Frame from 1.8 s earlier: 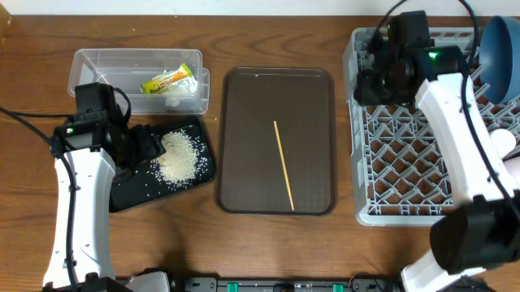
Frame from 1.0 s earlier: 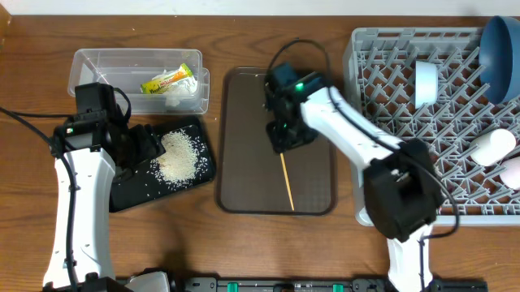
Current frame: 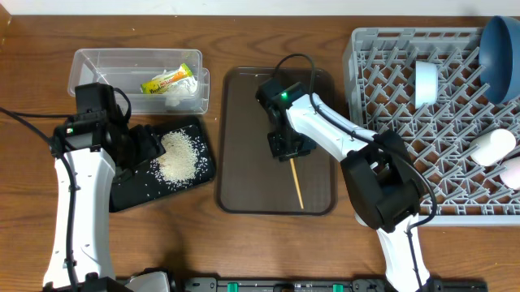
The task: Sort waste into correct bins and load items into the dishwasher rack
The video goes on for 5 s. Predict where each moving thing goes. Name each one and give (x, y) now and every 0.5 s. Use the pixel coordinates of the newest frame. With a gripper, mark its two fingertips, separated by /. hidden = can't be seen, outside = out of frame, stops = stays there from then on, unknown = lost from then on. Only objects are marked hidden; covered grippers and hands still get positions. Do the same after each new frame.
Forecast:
wooden chopstick: (292, 164) (296, 163) (295, 164) (302, 155) (337, 109) (384, 122) (368, 142) (368, 143) (368, 144) stops
robot's left gripper: (132, 159)/(161, 144) (132, 159)/(161, 144) (132, 160)/(161, 145) (132, 160)/(161, 145) (132, 160)/(161, 145) (132, 160)/(161, 145) (132, 160)/(161, 145) (132, 160)/(161, 145) (132, 160)/(161, 145) (154, 143)/(183, 133) (194, 149)/(224, 152)
robot's right gripper: (287, 158)/(297, 156) (289, 158)/(296, 157) (291, 160)/(295, 159) (298, 161)/(298, 161) (339, 100)/(339, 100) (383, 117)/(383, 117) (367, 133)/(367, 133) (365, 134)/(372, 133) (365, 133)/(375, 133) (361, 100)/(387, 99) (372, 111)/(406, 116)

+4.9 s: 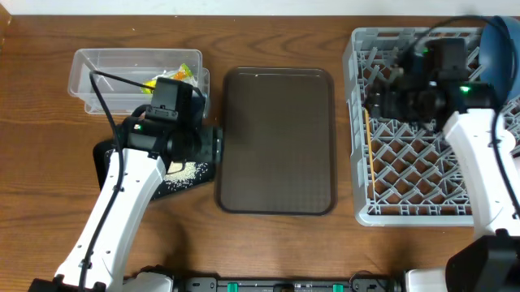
robot's left gripper: (197, 144)/(227, 147) (178, 158)/(210, 157) (156, 167)/(200, 166) (153, 169)/(198, 167) stops
robot's right gripper: (367, 105)/(400, 109) (378, 130)/(419, 137) (372, 143)/(415, 144) (375, 163)/(419, 164) (380, 161)/(425, 159) (378, 156)/(426, 147) (376, 168)/(423, 161) (376, 165)/(423, 159) (384, 165)/(428, 165) stops

